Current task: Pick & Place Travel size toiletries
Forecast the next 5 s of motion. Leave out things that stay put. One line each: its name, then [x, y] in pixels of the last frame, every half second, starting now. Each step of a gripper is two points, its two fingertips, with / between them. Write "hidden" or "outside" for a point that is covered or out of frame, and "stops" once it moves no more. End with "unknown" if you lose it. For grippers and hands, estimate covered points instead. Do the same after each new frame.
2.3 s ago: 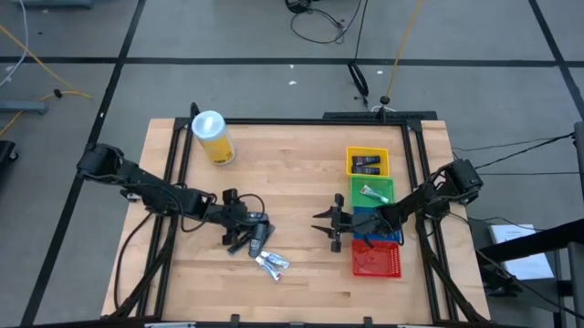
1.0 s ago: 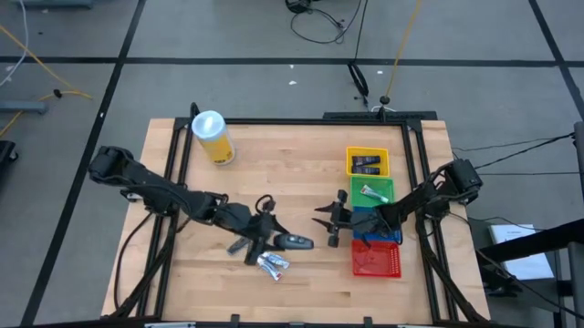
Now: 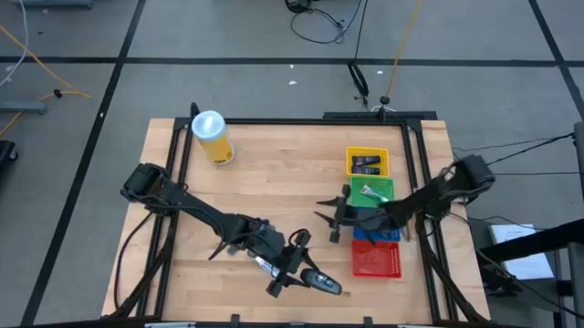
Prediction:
dark gray bottle: [321, 282] [345, 263] [369, 244] [360, 250] [356, 256] [353, 260] [352, 261] [356, 261] [360, 261] [366, 261] [372, 261]
red basket: [376, 259] [376, 259] [376, 259] [358, 260] [355, 260] [357, 258] [357, 258] [361, 258] [364, 259] [369, 259] [375, 260]
robot's left gripper: [318, 272]/[311, 287] [340, 260]/[333, 274] [363, 240]/[363, 254] [365, 244]/[366, 258] [365, 246]/[364, 260] [361, 237]/[360, 257] [319, 230]/[319, 246] [323, 252]/[321, 266] [335, 249]/[332, 265] stops
robot's right gripper: [313, 210]/[316, 202] [357, 188]/[361, 180] [367, 195]/[370, 187] [367, 196]/[369, 188] [366, 197]/[368, 188] [362, 201]/[364, 193] [346, 225]/[347, 216] [355, 267]/[355, 264] [378, 259]/[378, 259] [394, 251]/[394, 251] [367, 231]/[367, 231]

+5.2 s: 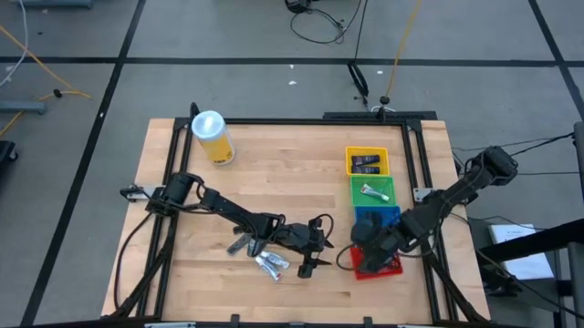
robot's left gripper: [334, 248]/[331, 263] [325, 243]/[323, 259] [315, 233]/[315, 248] [294, 217]/[296, 231] [296, 217]/[298, 232] [294, 213]/[297, 228] [257, 193]/[260, 208] [237, 218]/[240, 232] [240, 223]/[240, 237] [239, 224]/[239, 237] [242, 228]/[242, 231]
robot's right gripper: [353, 245]/[353, 245] [347, 263]/[347, 263] [352, 249]/[352, 249] [369, 251]/[369, 251] [360, 254]/[360, 254] [349, 251]/[349, 251] [308, 238]/[308, 235] [301, 233]/[301, 225] [300, 227]/[301, 219] stops

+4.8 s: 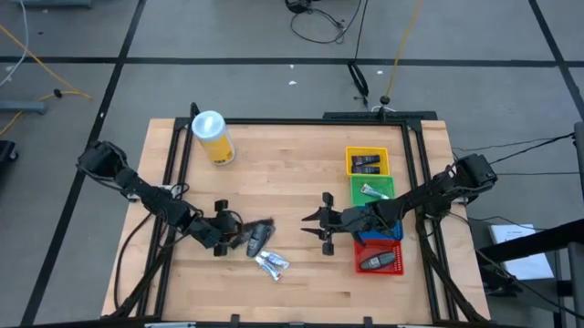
black comb: [256, 224] [258, 223] [258, 223] [258, 223] [260, 223] [266, 218] [266, 217] [266, 216] stops
slim gray packet: [242, 239] [242, 237] [243, 236] [244, 236] [246, 234] [260, 229] stops
robot's left gripper: [239, 226]/[239, 233] [247, 226]/[247, 226] [246, 228]/[246, 228] [239, 236]/[239, 236] [248, 231]/[248, 231] [263, 228]/[263, 228] [268, 227]/[268, 227] [245, 221]/[245, 221] [257, 220]/[257, 220] [261, 216]/[261, 217] [250, 218]/[250, 218]
robot's right gripper: [300, 228]/[301, 220] [300, 227]/[301, 220] [295, 224]/[297, 215] [272, 226]/[275, 215] [277, 224]/[282, 214] [281, 225]/[285, 215] [280, 216]/[285, 207] stops

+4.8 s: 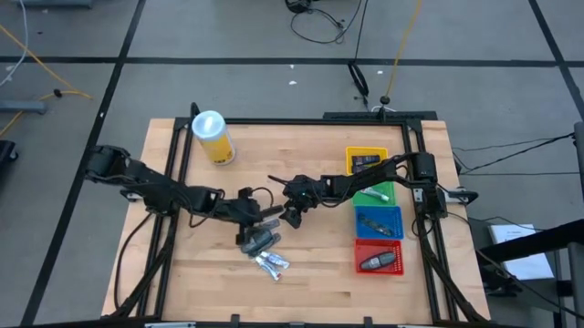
black comb: [267, 212] [267, 212] [267, 212] [268, 211] [270, 210] [269, 209] [274, 206] [276, 206] [280, 205] [287, 205] [291, 206]
robot's left gripper: [263, 220]/[263, 220] [247, 215]/[247, 216] [256, 211]/[256, 211] [251, 215]/[251, 215] [262, 214]/[262, 214] [266, 208]/[266, 209] [266, 208]/[266, 208] [271, 199]/[271, 199] [257, 209]/[257, 209] [269, 208]/[269, 208] [268, 205]/[268, 205]
robot's right gripper: [278, 215]/[283, 206] [278, 214]/[282, 205] [278, 209]/[283, 200] [279, 205]/[284, 197] [280, 208]/[285, 199] [281, 207]/[285, 200] [285, 205]/[289, 198] [295, 204]/[300, 197] [293, 203]/[297, 197] [293, 203]/[297, 197] [301, 204]/[305, 197]

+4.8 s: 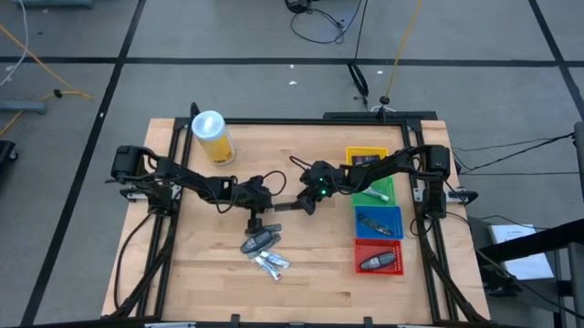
robot's left gripper: [270, 207]/[270, 207] [268, 208]/[268, 209] [268, 210]/[268, 210] [268, 210]/[268, 210] [269, 210]/[269, 210] [274, 208]/[274, 208] [280, 201]/[280, 211] [283, 201]/[282, 218] [283, 202]/[282, 217] [281, 208]/[280, 215] [276, 223]/[276, 224]
robot's right gripper: [297, 206]/[300, 199] [309, 208]/[314, 200] [303, 211]/[307, 204] [301, 211]/[304, 199] [299, 212]/[300, 197] [300, 212]/[300, 203] [299, 212]/[299, 205] [298, 208]/[298, 204] [297, 199]/[297, 199] [301, 194]/[302, 190] [299, 198]/[304, 191]

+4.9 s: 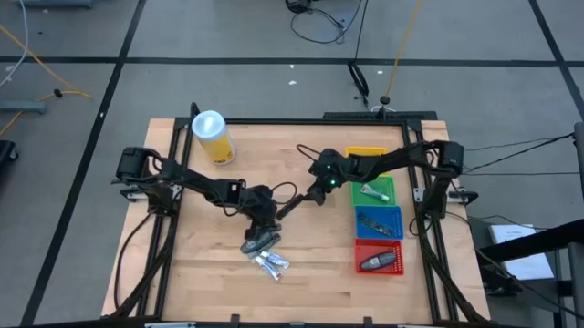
black comb: [290, 207] [291, 203] [290, 201] [292, 199] [295, 197] [298, 198] [301, 199] [308, 200] [320, 192] [350, 167] [367, 169]
robot's left gripper: [274, 225]/[274, 225] [278, 217]/[278, 217] [271, 213]/[271, 213] [275, 208]/[275, 208] [278, 193]/[278, 193] [287, 206]/[287, 206] [301, 202]/[301, 202] [299, 200]/[299, 201] [283, 190]/[283, 191] [284, 196]/[284, 196] [285, 198]/[286, 199]
robot's right gripper: [301, 197]/[305, 191] [298, 199]/[302, 192] [298, 194]/[303, 187] [298, 195]/[303, 188] [302, 200]/[306, 193] [305, 205]/[309, 198] [304, 207]/[308, 201] [307, 209]/[310, 203] [316, 197]/[316, 196] [355, 160]/[355, 160] [368, 158]/[369, 158]

